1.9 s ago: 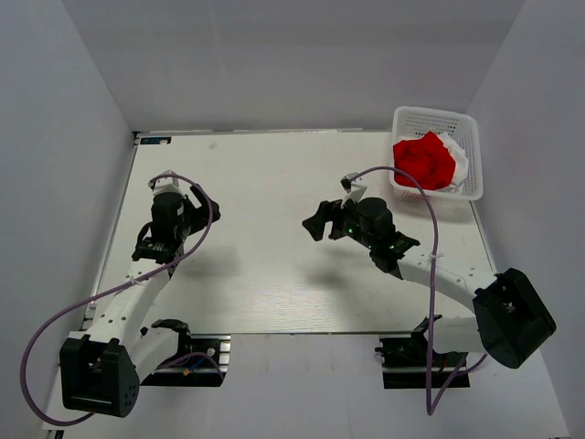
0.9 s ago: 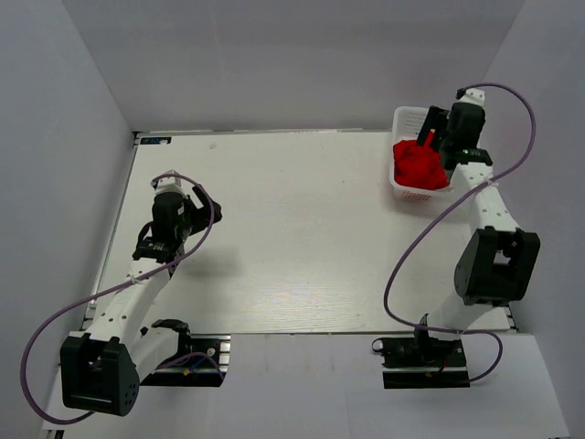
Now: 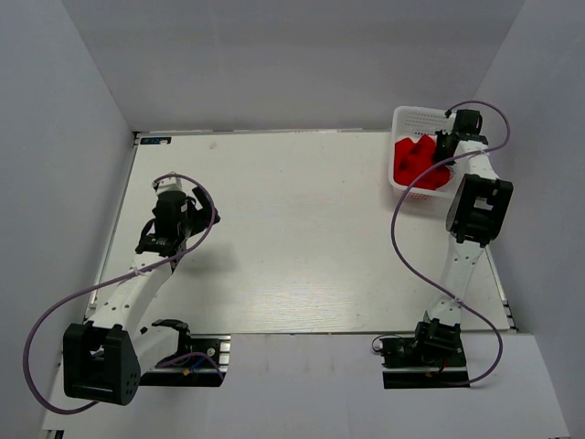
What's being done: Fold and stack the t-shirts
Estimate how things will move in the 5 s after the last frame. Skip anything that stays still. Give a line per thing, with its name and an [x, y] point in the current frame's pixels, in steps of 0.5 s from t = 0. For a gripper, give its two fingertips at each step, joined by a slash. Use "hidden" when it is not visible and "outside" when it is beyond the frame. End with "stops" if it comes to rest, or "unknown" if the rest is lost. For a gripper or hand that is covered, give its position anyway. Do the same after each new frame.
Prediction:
red t-shirt: [421, 163] [431, 138] [449, 101] [417, 90] [344, 151] [303, 205] [301, 208] [294, 204] [284, 198] [278, 175] [331, 103]
white t-shirt: [446, 164] [464, 131] [491, 78] [459, 57] [383, 130] [341, 199] [334, 204] [332, 205] [330, 206] [326, 209] [326, 209]
robot's right gripper: [435, 162]/[435, 162] [475, 87]/[478, 87] [511, 23]/[515, 23] [473, 12]/[477, 12] [354, 91]/[357, 91] [310, 202]/[335, 193] [294, 220]/[317, 204] [290, 239]/[310, 222] [285, 220]/[285, 220] [267, 158]/[271, 155] [350, 61]/[356, 61]

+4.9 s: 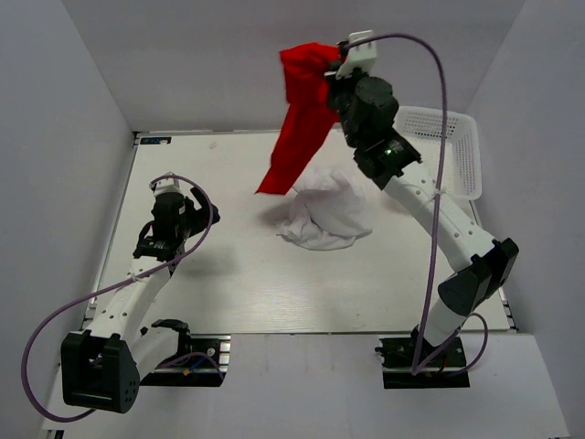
red t-shirt: [304, 112] [455, 63] [448, 136] [428, 162] stops
white t-shirt: [326, 209] [326, 209] [326, 209] [326, 209] [326, 209] [323, 209] [311, 199] [294, 174] [283, 183] [282, 189] [282, 191]
robot's left gripper: [190, 220]/[215, 208] [192, 222]/[218, 210] [200, 223]/[225, 212] [247, 219]/[270, 216] [277, 221]/[288, 222] [273, 228]/[273, 228] [258, 170]/[258, 170] [192, 123]/[192, 123] [184, 206]/[213, 196] [178, 226]/[203, 212] [184, 226]/[208, 212]
robot's right gripper: [331, 70]/[337, 69] [462, 29]/[469, 30] [434, 128]/[461, 133] [405, 139]/[434, 146] [349, 199]/[375, 202] [337, 193]/[356, 197] [339, 149]/[339, 149] [364, 106]/[375, 107] [338, 198]/[364, 200] [287, 164]/[311, 160] [283, 191]/[305, 186]

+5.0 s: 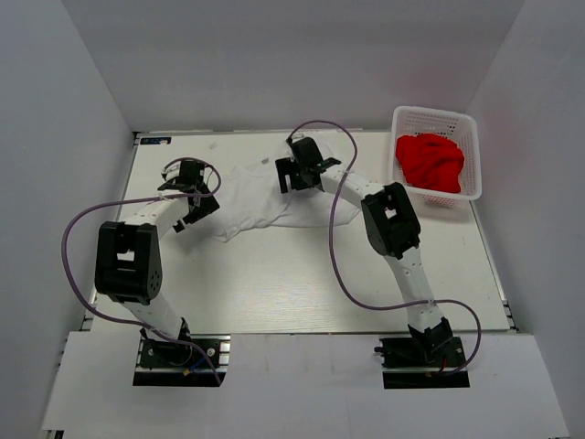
white t-shirt: [282, 189] [286, 209] [289, 225] [291, 232] [293, 234] [296, 231] [291, 212] [285, 192] [283, 186] [278, 225] [269, 265]
robot's left gripper: [184, 226]/[209, 212] [185, 230]/[209, 216] [180, 245]/[204, 230] [184, 252]/[201, 239] [197, 242]/[197, 242] [196, 230]/[196, 230] [179, 166]/[179, 166] [148, 136]/[148, 136] [96, 140]/[96, 140] [180, 127]/[180, 127] [180, 201]/[204, 188]
robot's right gripper: [282, 188]/[304, 183] [288, 231]/[310, 221] [290, 190]/[315, 184] [293, 183]/[315, 179] [306, 186]/[306, 186] [317, 169]/[317, 169] [339, 126]/[339, 126] [391, 98]/[391, 98] [454, 83]/[454, 83] [341, 106]/[341, 106] [306, 192]/[331, 187]

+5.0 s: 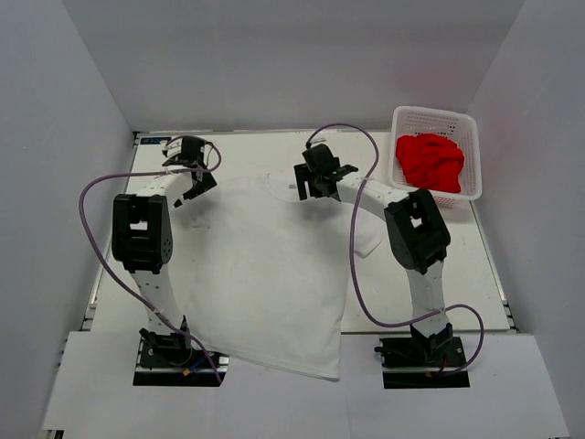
white t-shirt: [269, 265] [269, 263] [269, 260] [260, 221] [258, 216] [260, 216] [270, 209] [276, 205] stops
robot's left gripper: [181, 202]/[204, 190] [206, 217]/[231, 205] [231, 206]/[255, 196] [279, 151]/[301, 150] [275, 149]/[298, 148] [195, 214]/[220, 198] [188, 262]/[210, 242] [185, 268]/[205, 245] [194, 294]/[203, 281] [198, 282]/[198, 282] [198, 275]/[198, 275]
robot's right gripper: [306, 192]/[331, 187] [313, 205]/[338, 202] [321, 224]/[347, 224] [280, 268]/[303, 256] [284, 261]/[307, 250] [281, 219]/[305, 215] [305, 199]/[328, 200] [312, 187]/[336, 188] [317, 176]/[342, 177] [344, 213]/[372, 217] [348, 270]/[373, 272]

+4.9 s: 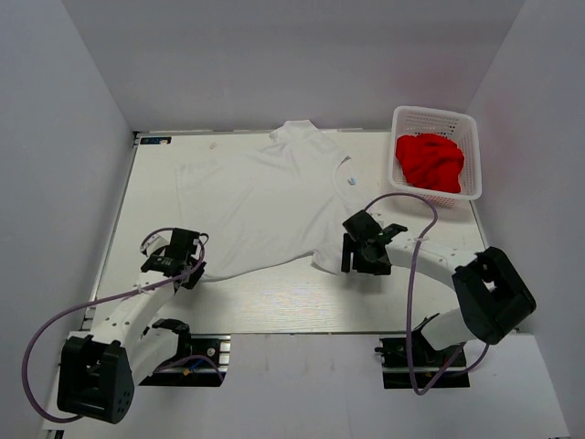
white t-shirt: [276, 205] [284, 216] [289, 216] [289, 204] [291, 201] [291, 200] [291, 200] [290, 213] [288, 230] stops
robot's left gripper: [198, 274]/[198, 274] [195, 285]/[195, 285] [198, 267]/[198, 267] [196, 234]/[196, 234] [190, 224]/[200, 209] [186, 212]/[204, 191] [197, 223]/[218, 205] [199, 238]/[220, 220] [186, 242]/[207, 222] [173, 197]/[193, 178] [183, 197]/[196, 187]
robot's right gripper: [348, 270]/[374, 273] [365, 284]/[365, 284] [357, 262]/[357, 262] [355, 210]/[355, 210] [348, 193]/[349, 193] [332, 208]/[356, 213] [325, 212]/[348, 216] [331, 229]/[356, 233] [331, 232]/[357, 236] [319, 154]/[344, 158] [325, 159]/[348, 160]

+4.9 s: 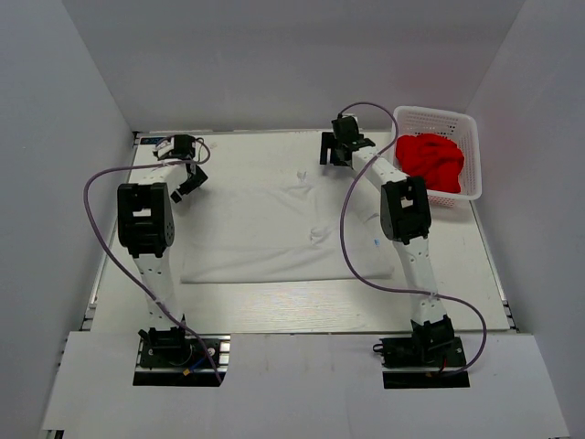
white t-shirt: [288, 230] [288, 230] [288, 230] [287, 230] [287, 229] [285, 227] [283, 229] [282, 238] [280, 242] stops
robot's left gripper: [180, 199]/[197, 186] [193, 194]/[193, 194] [193, 194]/[193, 194] [182, 198]/[198, 186] [191, 197]/[202, 189] [199, 181]/[199, 181] [195, 188]/[195, 188] [190, 194]/[190, 194] [181, 210]/[186, 208] [163, 207]/[184, 187] [199, 223]/[221, 208]
robot's right gripper: [326, 161]/[349, 162] [335, 163]/[335, 163] [334, 168]/[334, 168] [340, 172]/[340, 172] [338, 178]/[338, 178] [337, 163]/[337, 163] [344, 176]/[344, 176] [352, 211]/[352, 211] [351, 240]/[353, 240] [330, 253]/[355, 245] [305, 233]/[329, 227]

